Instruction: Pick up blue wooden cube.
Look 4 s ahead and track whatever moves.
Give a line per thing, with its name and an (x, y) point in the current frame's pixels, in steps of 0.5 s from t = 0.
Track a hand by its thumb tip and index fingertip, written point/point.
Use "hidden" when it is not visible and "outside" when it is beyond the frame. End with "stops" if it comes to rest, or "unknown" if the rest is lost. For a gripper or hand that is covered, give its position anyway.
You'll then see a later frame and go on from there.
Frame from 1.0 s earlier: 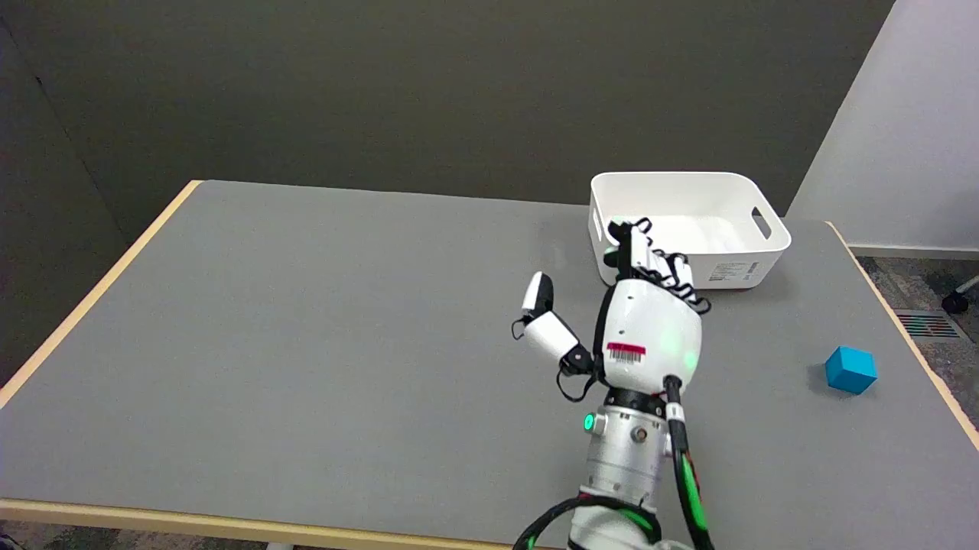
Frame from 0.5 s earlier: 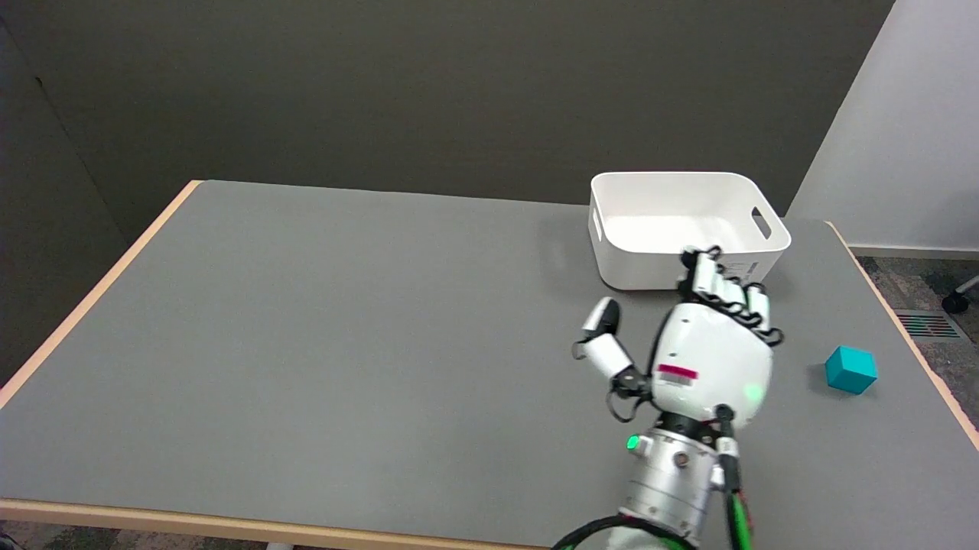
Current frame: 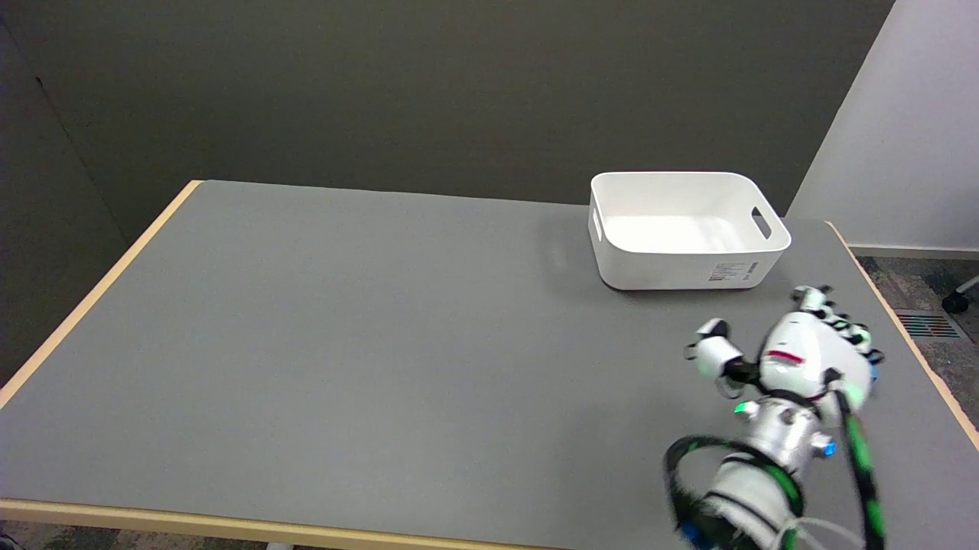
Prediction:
white five-fingered robot hand: (720, 322)/(800, 296) (823, 316)/(915, 306) (817, 283)/(907, 270) (821, 314)/(909, 311) (821, 331)/(909, 336) (814, 334)/(901, 344) (812, 350)/(897, 363) (813, 355)/(884, 360) (818, 362)/(873, 359)

